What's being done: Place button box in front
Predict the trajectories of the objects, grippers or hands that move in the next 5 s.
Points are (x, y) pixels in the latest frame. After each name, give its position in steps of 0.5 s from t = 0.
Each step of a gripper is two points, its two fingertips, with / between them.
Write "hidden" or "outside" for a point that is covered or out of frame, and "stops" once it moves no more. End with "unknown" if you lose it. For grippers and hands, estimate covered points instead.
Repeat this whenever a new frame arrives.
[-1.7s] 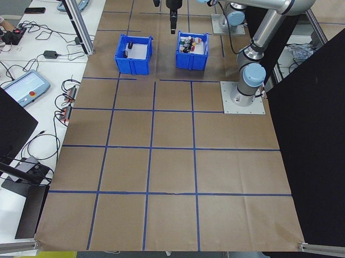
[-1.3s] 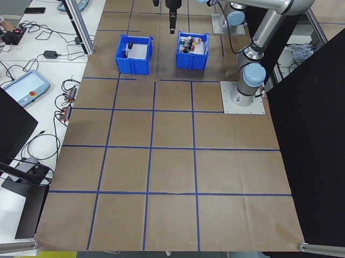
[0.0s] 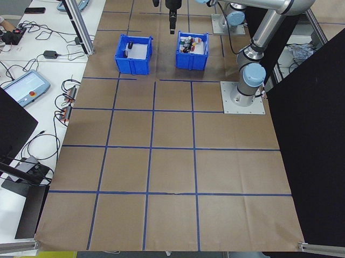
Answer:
blue bin with two dark parts: (134, 54) (134, 54) (134, 54) (134, 54) (134, 54) (134, 54) (134, 54) (134, 54) (132, 51) (129, 45) (126, 38)
left gripper: outside outside outside outside (135, 20)/(149, 23) (139, 34)/(153, 36) (142, 46)/(157, 48) (142, 51)/(155, 52) (141, 50)/(153, 51) (140, 42)/(148, 43) (139, 34)/(144, 35)
right gripper: (173, 30)/(172, 34) (173, 30)/(172, 35) (176, 31)/(179, 36) (182, 32)/(191, 36) (188, 33)/(203, 37) (198, 38)/(214, 40) (206, 42)/(222, 43) (204, 41)/(219, 42) (202, 41)/(217, 42) (202, 44)/(217, 44) (202, 47)/(216, 46)

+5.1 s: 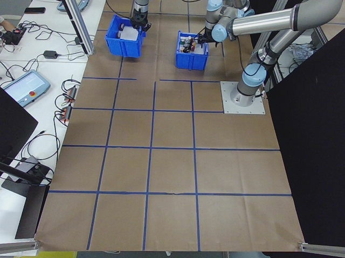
blue bin with colorful buttons: (192, 51) (192, 51) (191, 51) (185, 51) (177, 51) (155, 50) (134, 49) (126, 48) stops
blue bin with two dark parts: (126, 37) (127, 21) (132, 9) (146, 5) (158, 2) (162, 2) (167, 2) (171, 2) (174, 2) (176, 6) (176, 19)
right gripper: (202, 47)/(216, 47) (202, 49)/(214, 49) (201, 51)/(211, 50) (197, 49)/(204, 50) (189, 48)/(193, 49) (168, 46)/(172, 47) (147, 45)/(151, 46) (137, 42)/(144, 43) (137, 38)/(146, 39) (137, 34)/(149, 36) (143, 29)/(157, 32)

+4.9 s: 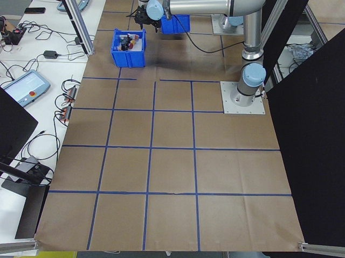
blue bin with two dark parts: (176, 18) (178, 28) (179, 38) (181, 41) (182, 44) stops
left gripper: outside (189, 20)/(193, 20) (191, 29)/(195, 29) (191, 33)/(196, 32) (191, 36)/(197, 35) outside outside outside outside outside outside
right gripper: (142, 29)/(156, 32) (152, 27)/(162, 34) (164, 29)/(165, 35) (164, 32)/(164, 37) (163, 34)/(164, 39) (163, 36)/(163, 40) stops

